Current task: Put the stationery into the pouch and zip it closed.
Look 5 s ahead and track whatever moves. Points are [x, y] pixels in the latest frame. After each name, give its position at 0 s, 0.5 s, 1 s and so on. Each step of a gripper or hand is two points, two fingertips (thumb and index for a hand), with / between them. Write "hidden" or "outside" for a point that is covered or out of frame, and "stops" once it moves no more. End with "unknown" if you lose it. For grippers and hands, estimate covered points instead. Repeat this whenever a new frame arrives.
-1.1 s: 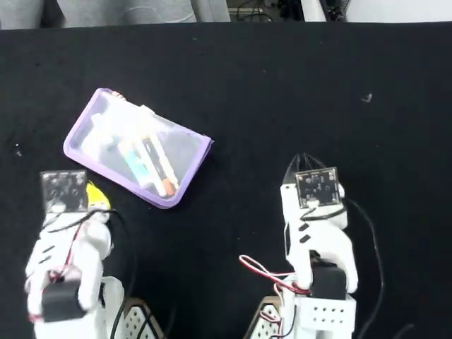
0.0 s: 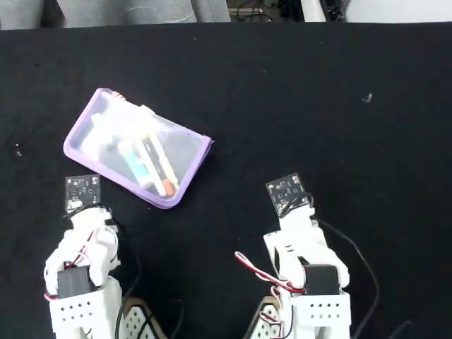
left gripper: [92, 211]/[85, 211] [82, 213]/[75, 213] stops
human hand: outside outside [376, 239]/[319, 210] [408, 261]/[353, 245] [416, 294]/[369, 285] [422, 321]/[378, 313] outside outside outside outside outside

